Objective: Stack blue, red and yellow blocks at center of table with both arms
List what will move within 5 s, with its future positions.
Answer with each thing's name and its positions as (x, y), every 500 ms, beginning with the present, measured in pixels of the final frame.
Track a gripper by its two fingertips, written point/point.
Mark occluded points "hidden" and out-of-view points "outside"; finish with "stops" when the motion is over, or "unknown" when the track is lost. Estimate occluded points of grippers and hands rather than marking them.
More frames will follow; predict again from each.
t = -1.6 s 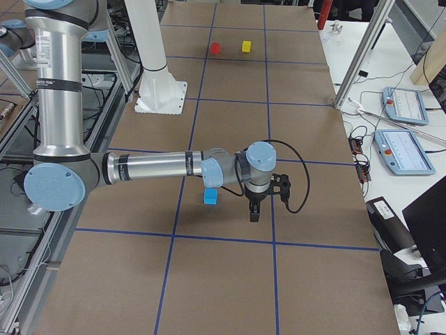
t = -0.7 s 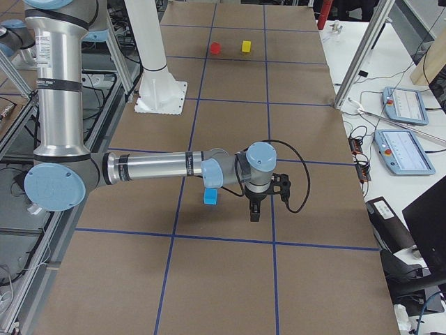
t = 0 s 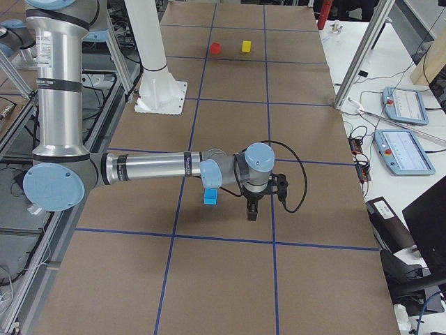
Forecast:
blue block: (210, 196) (210, 196) (210, 196) (210, 196) (210, 196) (210, 196) (210, 196) (210, 196) (219, 185) (240, 146) (254, 117)
robot's left gripper: outside outside outside outside outside outside outside outside outside (253, 1)/(252, 7) (254, 5)/(253, 11)
robot's right gripper: (250, 195)/(250, 217) (248, 192)/(249, 214) (235, 180)/(238, 200) (227, 176)/(228, 195) (217, 182)/(218, 200) (213, 184)/(213, 202) (211, 185)/(211, 203) (209, 189)/(210, 204) (214, 183)/(214, 193) (243, 141)/(244, 150) (251, 102)/(252, 109)

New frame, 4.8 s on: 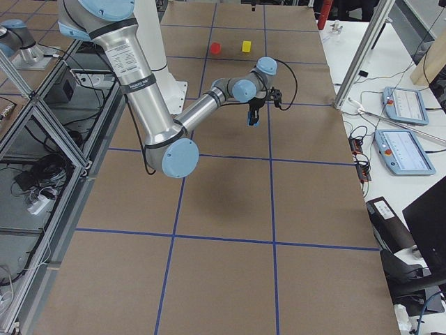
blue block: (253, 120) (254, 114) (256, 107) (257, 101) (255, 101) (254, 101) (254, 101) (253, 100) hidden hidden hidden
robot's left gripper: (254, 4)/(253, 10) (254, 5)/(253, 11) (255, 5)/(254, 11) (255, 5)/(254, 11) (254, 5)/(253, 11) (255, 5)/(254, 11) (254, 5)/(253, 11) (255, 5)/(253, 11) (256, 7)/(255, 13) (245, 20)/(245, 27) (227, 34)/(223, 41)
robot's right gripper: (250, 116)/(250, 124) (254, 96)/(254, 103) (256, 96)/(256, 102) (255, 98)/(255, 104) (252, 99)/(253, 105) (252, 98)/(252, 105) (252, 98)/(252, 104) (251, 98)/(251, 104) (253, 88)/(253, 99) (250, 97)/(250, 111) (248, 115)/(248, 130)

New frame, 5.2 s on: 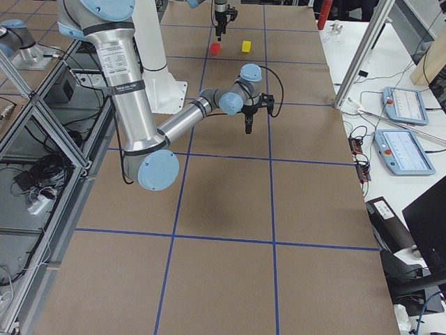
red block: (215, 48) (215, 48) (215, 48) (216, 48) (219, 50) (221, 51) (226, 55) (235, 68) (248, 81) (256, 88) (258, 90)
robot's left gripper: (223, 33)/(219, 40) (217, 37)/(212, 43) (216, 41)/(210, 47) (216, 44)/(210, 50) (216, 46)/(210, 52) (215, 48)/(212, 51) (225, 53)/(222, 57) (234, 65)/(232, 71) (247, 81)/(246, 87) (255, 87)/(255, 93) (256, 88)/(256, 94)
robot's right gripper: (249, 118)/(248, 133) (248, 120)/(248, 135) (248, 121)/(248, 135) (248, 121)/(248, 135) (248, 122)/(248, 137) (248, 122)/(248, 137) (248, 125)/(248, 140) (253, 138)/(253, 153) (256, 153)/(255, 169) stops

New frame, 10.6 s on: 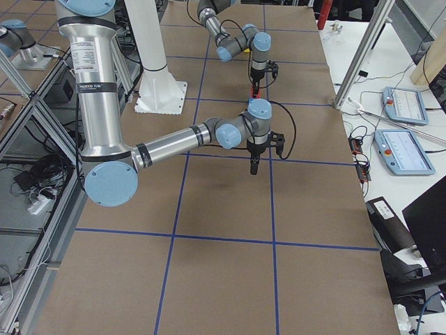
robot's left gripper: (254, 91)/(253, 97) (253, 91)/(253, 97) (253, 91)/(253, 97) (253, 91)/(253, 97) (253, 88)/(253, 97) (254, 83)/(253, 93) (251, 60)/(249, 69) (250, 39)/(246, 47) (252, 35)/(247, 42) (251, 39)/(247, 46) (249, 41)/(246, 47)

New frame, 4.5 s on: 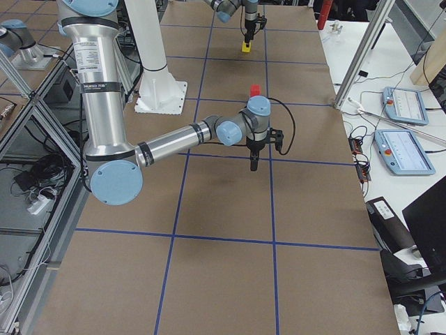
yellow block: (246, 46) (246, 46) (246, 46) (246, 46) (246, 48) (250, 57) (253, 65) (255, 74) (257, 82) stops
robot's left gripper: (251, 39)/(247, 46) (249, 41)/(246, 47) (248, 41)/(246, 48) (247, 43)/(245, 48) (247, 44)/(246, 47) (251, 53)/(251, 57) (257, 70)/(256, 76) (258, 76)/(258, 82) (258, 79)/(258, 85) stops

